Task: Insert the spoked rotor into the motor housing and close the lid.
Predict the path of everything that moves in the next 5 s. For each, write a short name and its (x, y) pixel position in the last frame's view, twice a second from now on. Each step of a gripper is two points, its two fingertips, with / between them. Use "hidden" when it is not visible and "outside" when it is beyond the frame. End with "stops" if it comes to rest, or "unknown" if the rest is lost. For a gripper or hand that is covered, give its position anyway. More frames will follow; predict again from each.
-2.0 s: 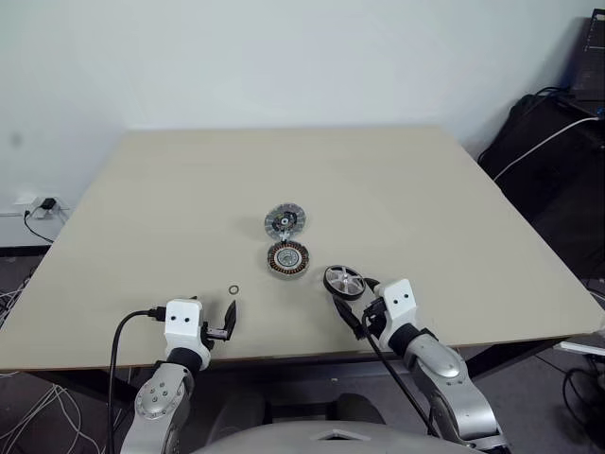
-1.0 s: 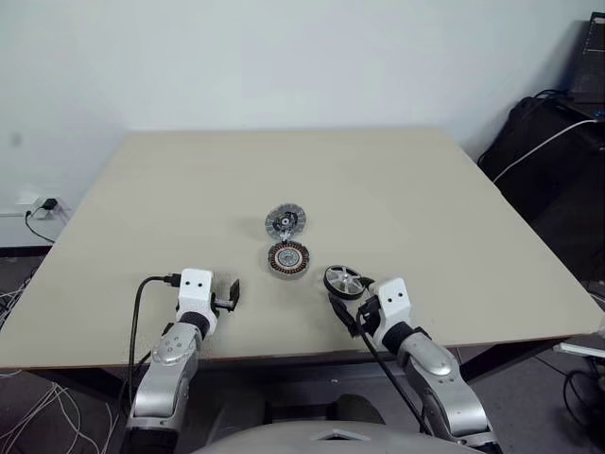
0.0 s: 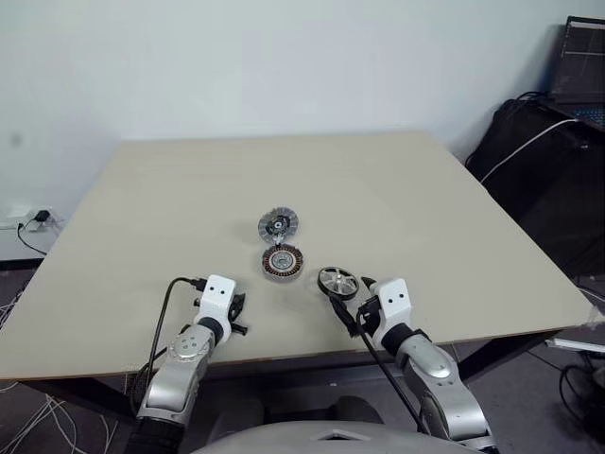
small black ring washer: hidden (273, 244) (289, 255) (289, 256) (288, 256) (288, 256) hidden hidden hidden hidden hidden
left gripper: (237, 293)/(245, 293) (266, 242)/(272, 243) (286, 252)/(294, 253) (286, 252)/(296, 253) (263, 255)/(271, 255) (235, 284)/(240, 283) (232, 288)/(238, 288) (231, 292)/(236, 291) stops
right gripper: (329, 294)/(361, 277) (325, 288)/(357, 273) (326, 288)/(359, 274) (327, 288)/(360, 272) (318, 276)/(330, 267) (298, 264)/(304, 260) (290, 260)/(295, 256) (282, 257)/(287, 253) (276, 255)/(282, 250) stops

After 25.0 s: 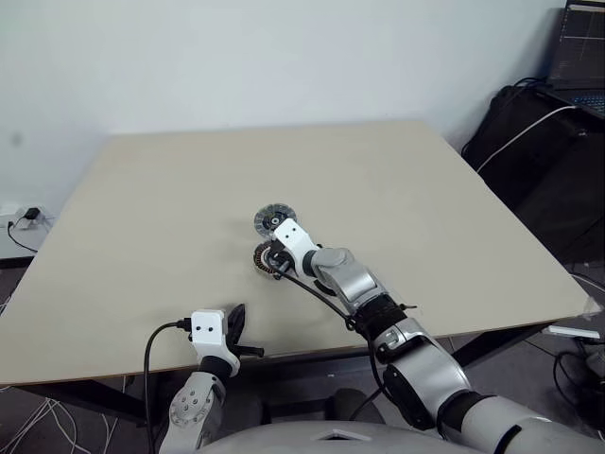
right gripper: (269, 252)/(275, 246) (261, 253)/(267, 248) (267, 249)/(272, 243) (267, 240)/(272, 235) (266, 246)/(271, 240) (264, 237)/(270, 231) (274, 248)/(280, 242) (269, 247)/(275, 241) (267, 246)/(273, 240) stops

